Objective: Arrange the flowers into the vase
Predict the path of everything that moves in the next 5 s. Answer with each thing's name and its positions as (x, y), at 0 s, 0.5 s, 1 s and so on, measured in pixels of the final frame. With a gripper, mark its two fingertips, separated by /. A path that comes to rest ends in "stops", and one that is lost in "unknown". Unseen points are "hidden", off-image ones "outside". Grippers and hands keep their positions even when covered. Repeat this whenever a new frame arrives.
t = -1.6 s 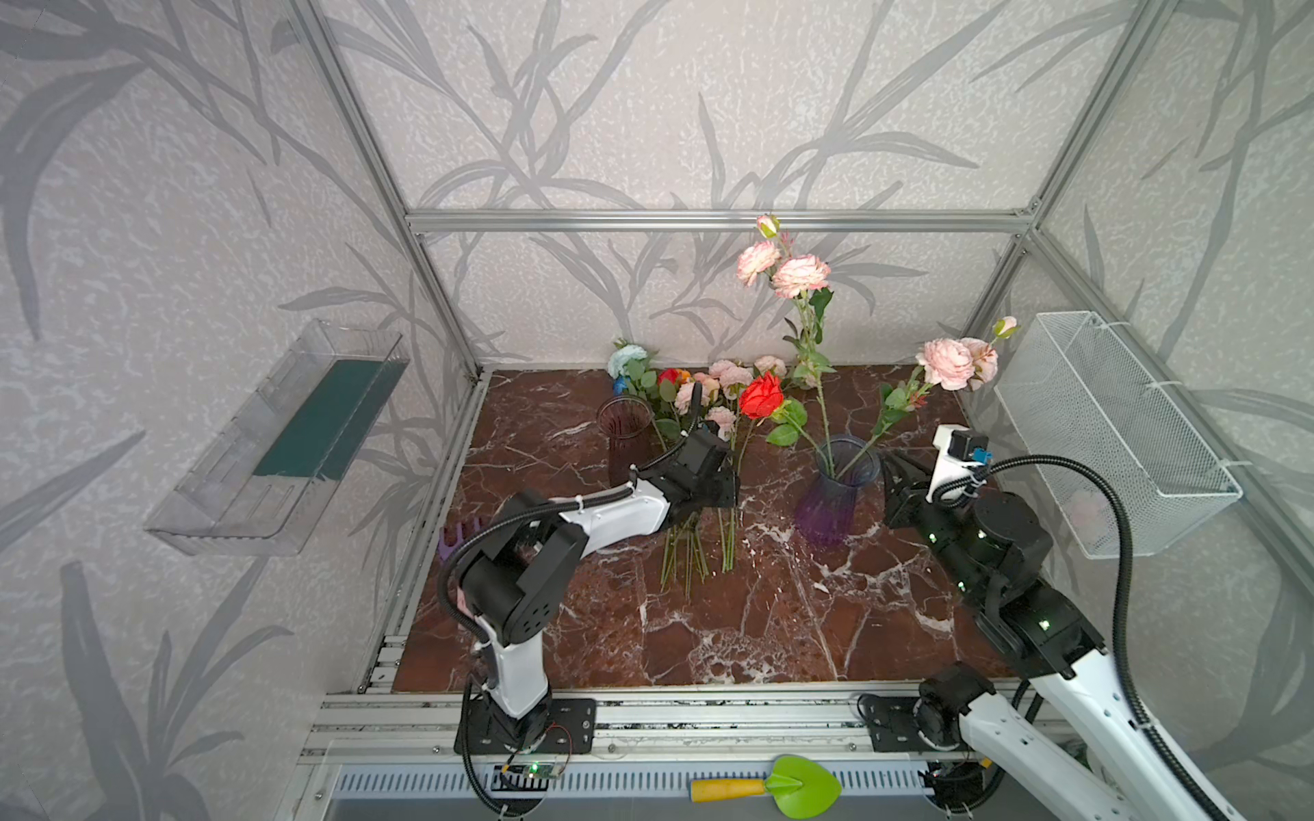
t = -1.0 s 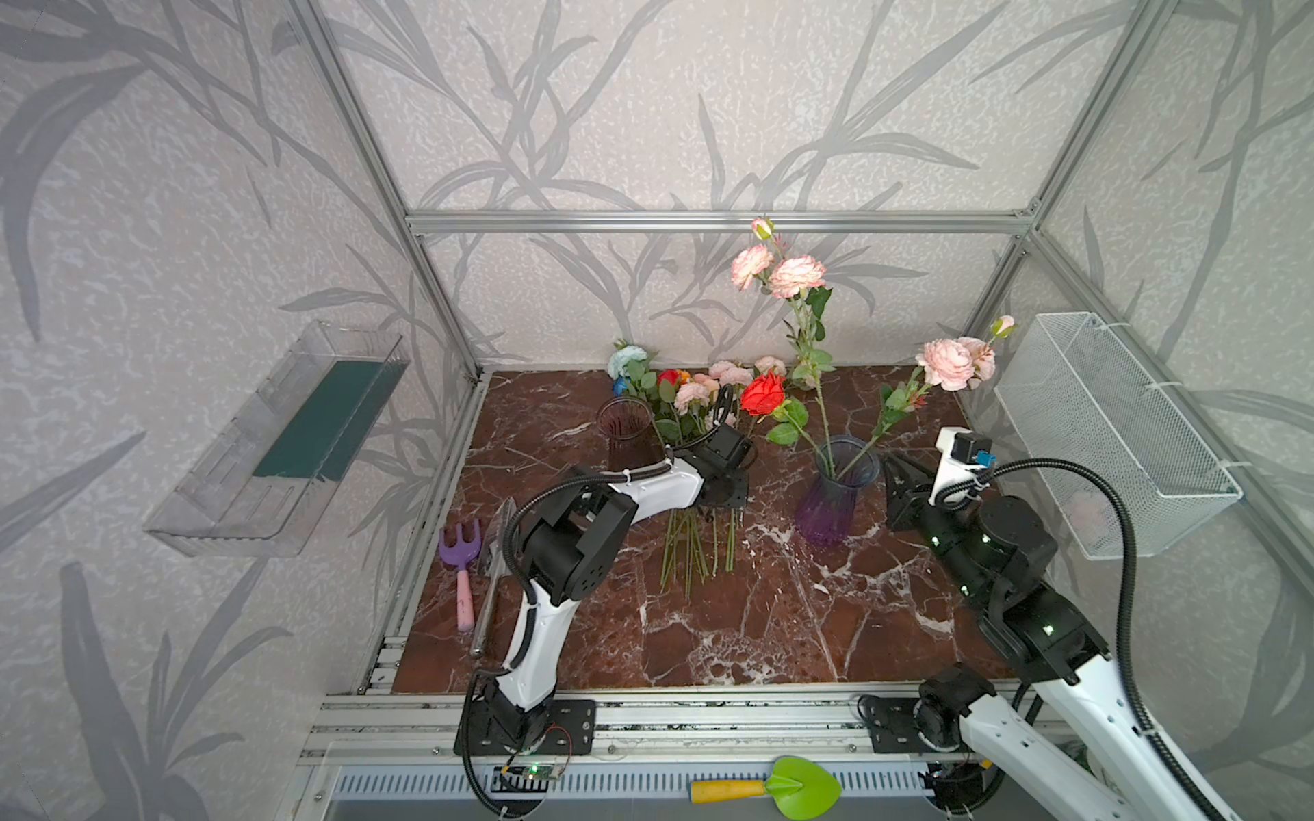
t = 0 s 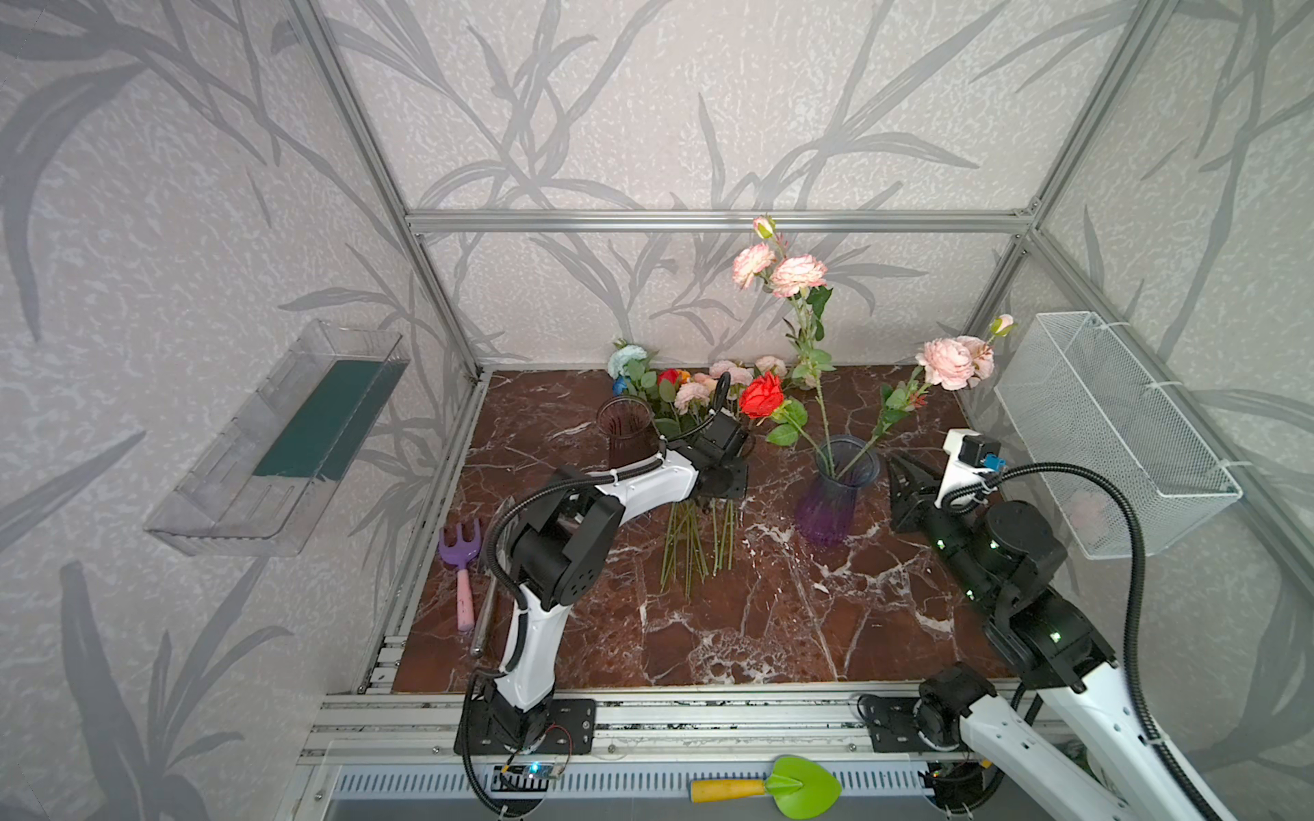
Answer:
long pink peony stem: (731, 421) (733, 418) (736, 414) (739, 400) (692, 312) (661, 250) (760, 298) (780, 305) (780, 301) (834, 267) (907, 257)
left gripper: (721, 495)/(737, 495) (721, 491)/(731, 491) (721, 484)/(727, 484) (725, 464)/(731, 464) (695, 417)/(701, 421) (667, 396)/(673, 400) (724, 456)/(728, 462) (728, 462)/(740, 475) (720, 455)/(741, 476) (676, 443)/(696, 456) (653, 432)/(677, 438)
right gripper: (887, 460)/(907, 454) (887, 460)/(907, 454) (887, 460)/(907, 454) (887, 460)/(907, 454) (881, 457)/(902, 450) (852, 445)/(877, 433) (770, 433)/(788, 414) (749, 426)/(762, 410) (743, 419)/(751, 410) (784, 388)/(791, 382) (849, 372)/(855, 367)

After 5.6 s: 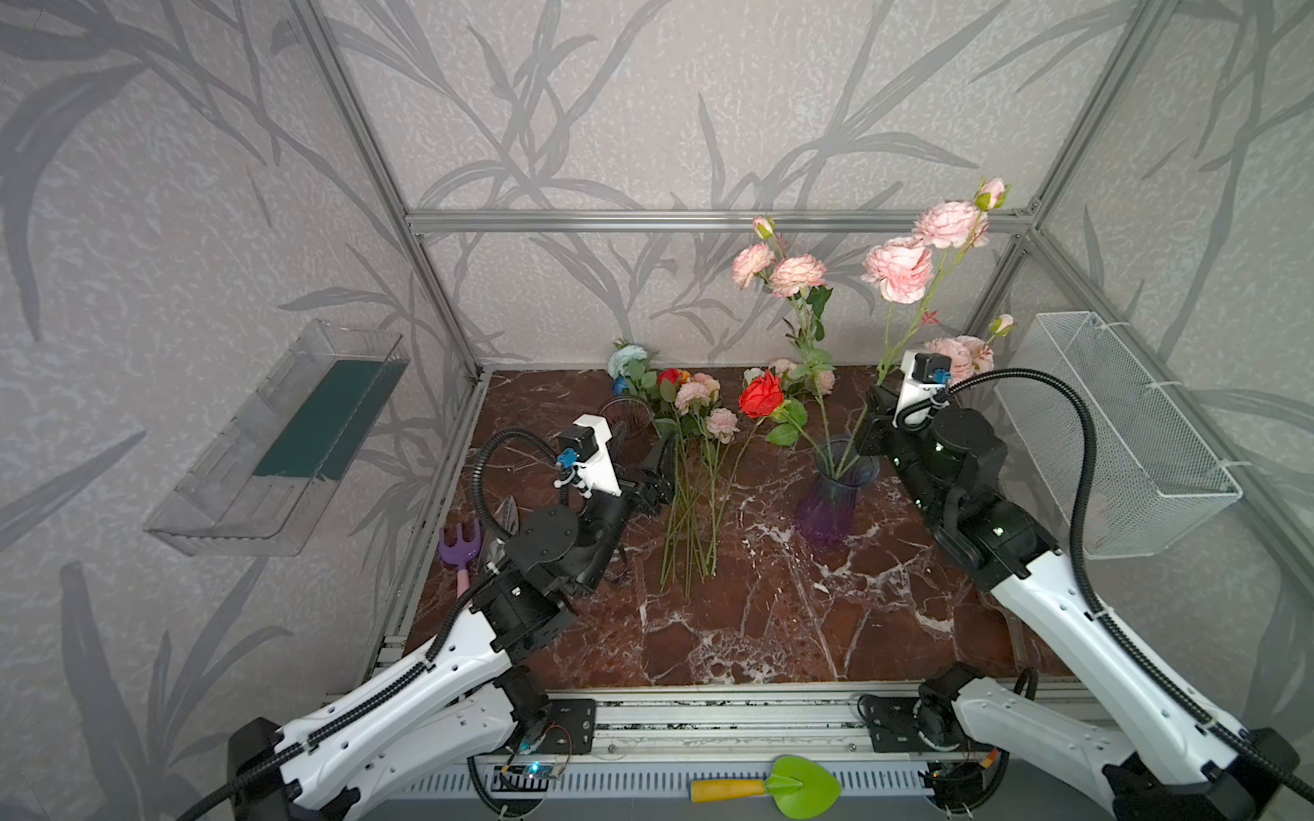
long pink peony stem: (907, 304) (894, 340) (888, 373) (884, 378) (900, 383) (920, 386) (935, 388) stops
left gripper: (649, 431)/(676, 435) (652, 432)/(679, 436) (656, 433)/(683, 437) (659, 437)/(687, 441) (668, 447)/(697, 451) (683, 461)/(711, 465) (697, 478)/(722, 482) (702, 496)/(724, 499) (702, 512)/(721, 514) stops
right gripper: (866, 398)/(873, 394) (857, 420)/(864, 416) (851, 438)/(857, 434) (846, 443)/(867, 437) (848, 445)/(872, 439) (855, 447)/(879, 441) (866, 450)/(891, 444) stops

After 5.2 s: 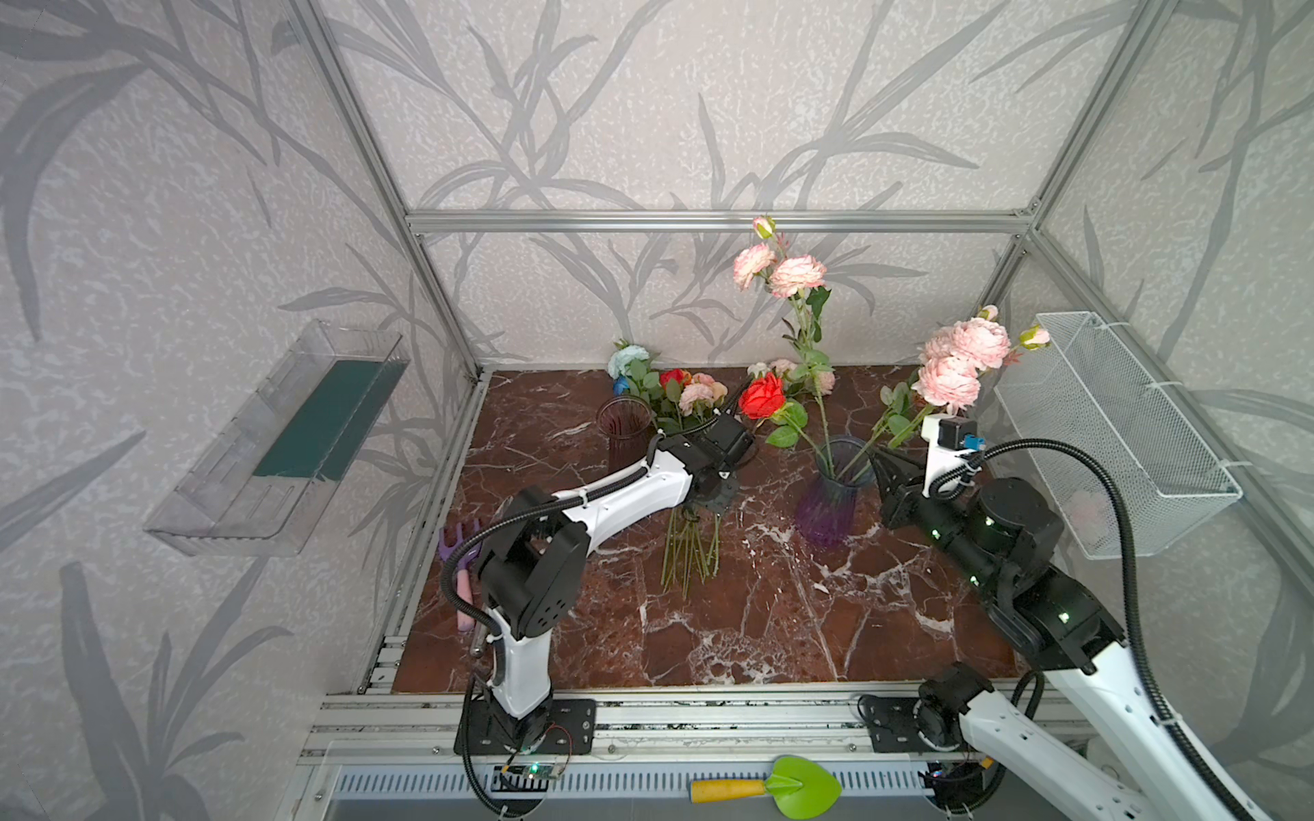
white rose: (729, 443) (699, 355) (702, 287) (765, 274) (801, 274) (850, 257) (905, 242) (883, 308) (849, 363) (840, 377) (838, 378)
left gripper: (712, 507)/(719, 507) (693, 470)/(699, 470) (681, 449)/(687, 451) (710, 466)/(716, 470) (725, 480)/(746, 493) (704, 474)/(735, 486) (686, 470)/(717, 476) (690, 470)/(721, 476) (692, 473)/(722, 480) (695, 484)/(724, 488) (697, 494)/(723, 498)
right gripper: (868, 456)/(893, 449) (865, 451)/(889, 443) (819, 428)/(845, 415) (765, 402)/(791, 385) (751, 384)/(767, 373) (792, 365)/(801, 359) (856, 343)/(864, 339) (858, 398)/(866, 394) (860, 402)/(884, 396) (862, 404)/(889, 398) (864, 415)/(890, 409)

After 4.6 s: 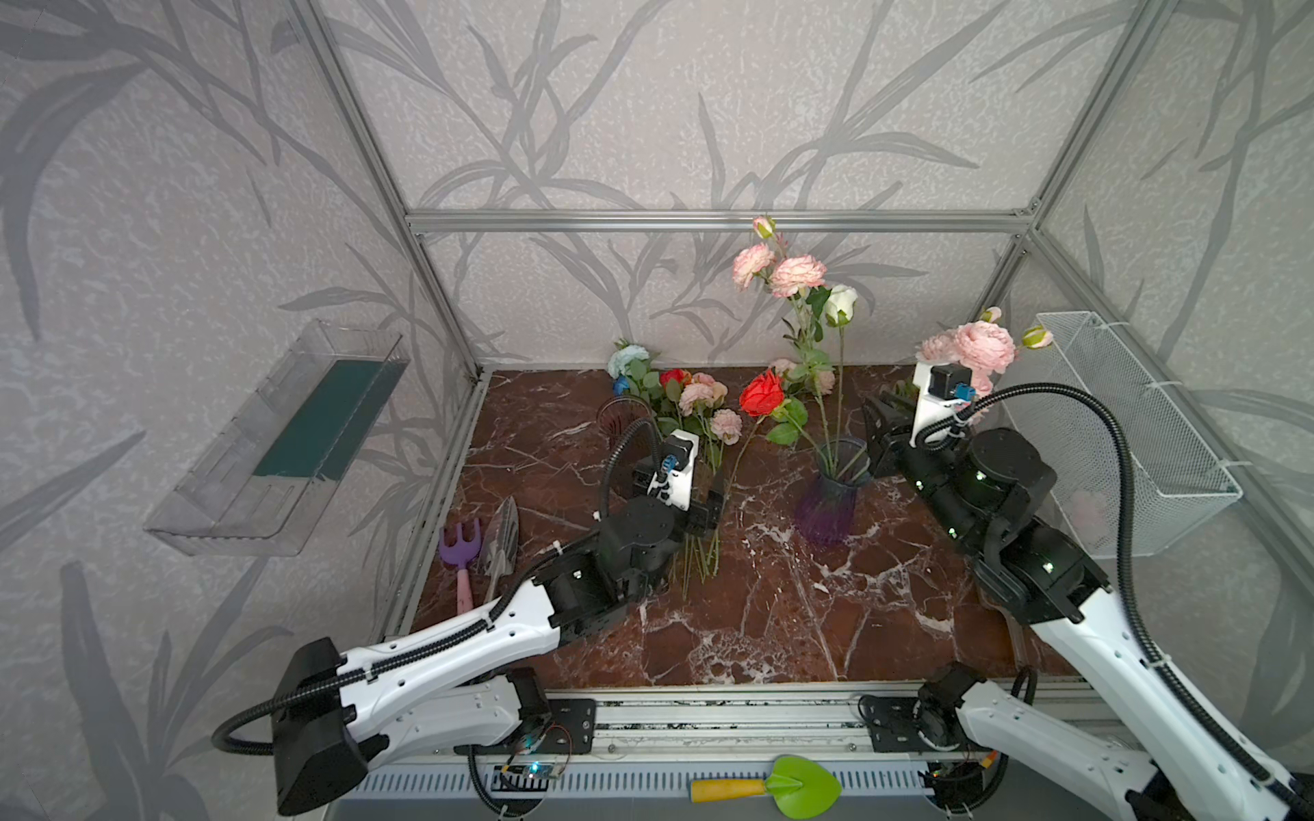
short pink peony stem: (710, 441) (710, 441) (710, 441) (710, 441) (712, 437) (718, 414) (679, 354) (688, 333) (734, 339) (773, 344) (791, 340)
left gripper: (696, 486)/(725, 491) (698, 496)/(723, 500) (706, 513)/(731, 515) (707, 522)/(726, 523) (710, 520)/(720, 520) (710, 503)/(717, 503) (681, 476)/(687, 476) (683, 467)/(689, 468) (710, 472)/(716, 475) (728, 475)/(737, 481) (715, 472)/(737, 482)
right gripper: (862, 404)/(889, 398) (864, 417)/(891, 411) (866, 431)/(891, 423) (869, 431)/(894, 423) (871, 433)/(895, 425) (871, 433)/(895, 425) (858, 434)/(884, 426) (825, 438)/(850, 426) (781, 442)/(803, 426) (747, 442)/(766, 424) (753, 427)/(764, 417)

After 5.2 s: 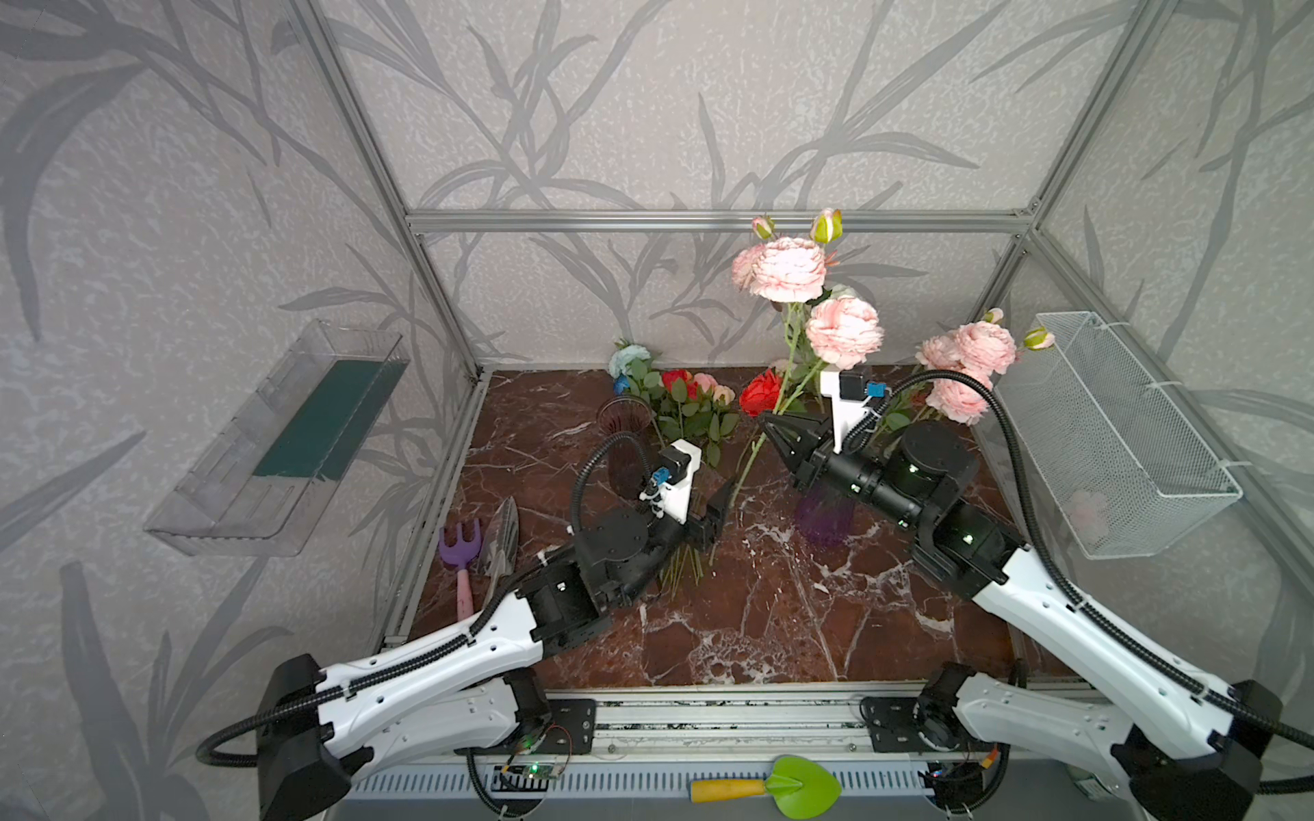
short pink peony stem: (799, 339) (857, 336) (916, 333) (887, 356) (863, 379) (840, 406) stops
left gripper: (710, 470)/(737, 482) (684, 466)/(711, 474) (657, 462)/(685, 466) (655, 462)/(684, 466) (658, 465)/(687, 469) (663, 467)/(692, 471) (677, 474)/(705, 478) (693, 485)/(718, 489) (694, 495)/(717, 499) (686, 497)/(707, 501) (684, 497)/(701, 499)
right gripper: (756, 421)/(764, 415) (813, 408)/(821, 403) (871, 395)/(879, 391) (858, 420)/(866, 416) (852, 434)/(866, 430) (855, 441)/(882, 435) (855, 444)/(881, 437) (852, 447)/(879, 441) (855, 452)/(882, 446) stops

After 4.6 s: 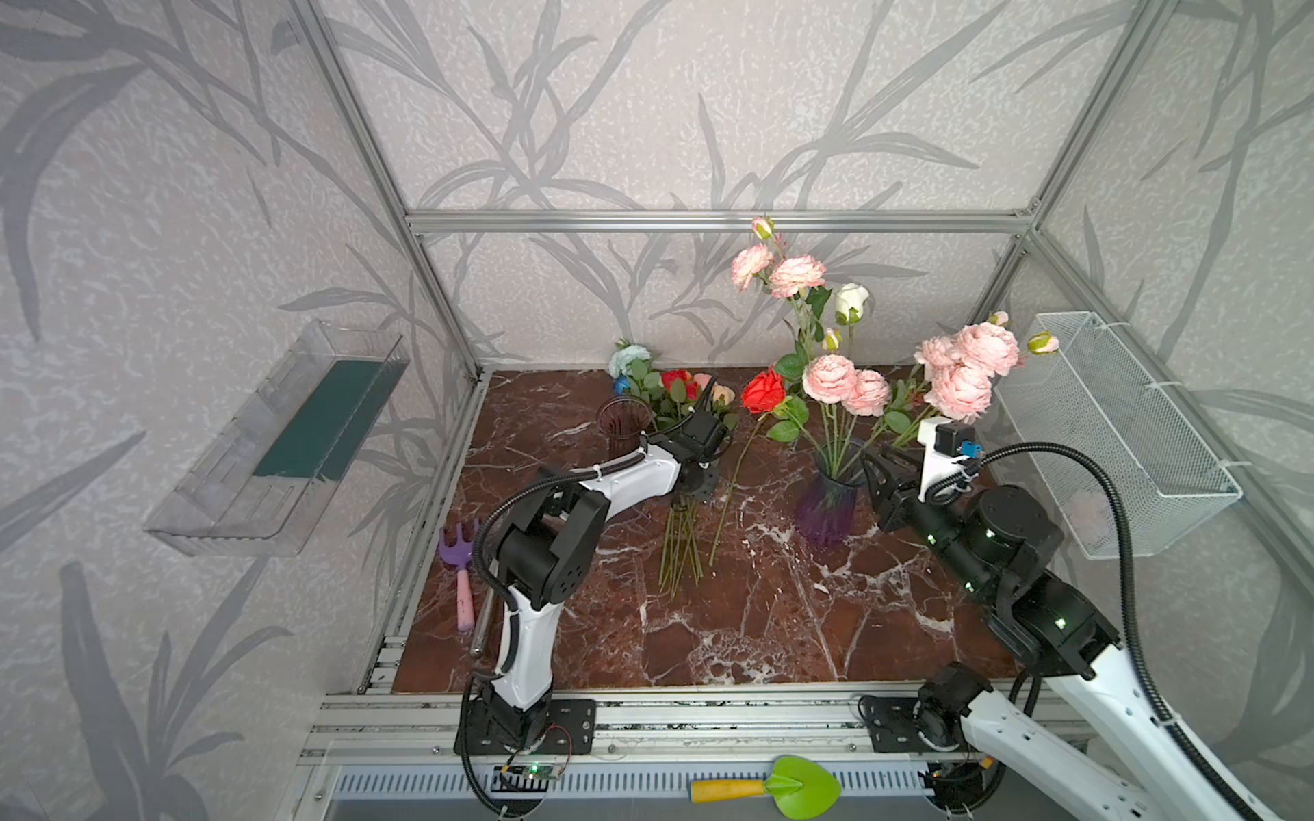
dark red rose with leaves: (677, 433) (677, 433) (679, 433) (680, 433) (684, 435) (690, 437) (692, 437) (692, 438) (696, 437) (704, 423) (681, 362)
left gripper: (684, 497)/(704, 501) (684, 497)/(700, 499) (688, 493)/(707, 496) (688, 494)/(708, 497) (688, 499)/(702, 501) (697, 489)/(712, 491) (696, 482)/(716, 484) (688, 490)/(705, 492) (685, 493)/(697, 494) (687, 481)/(693, 481) (672, 454)/(678, 454)

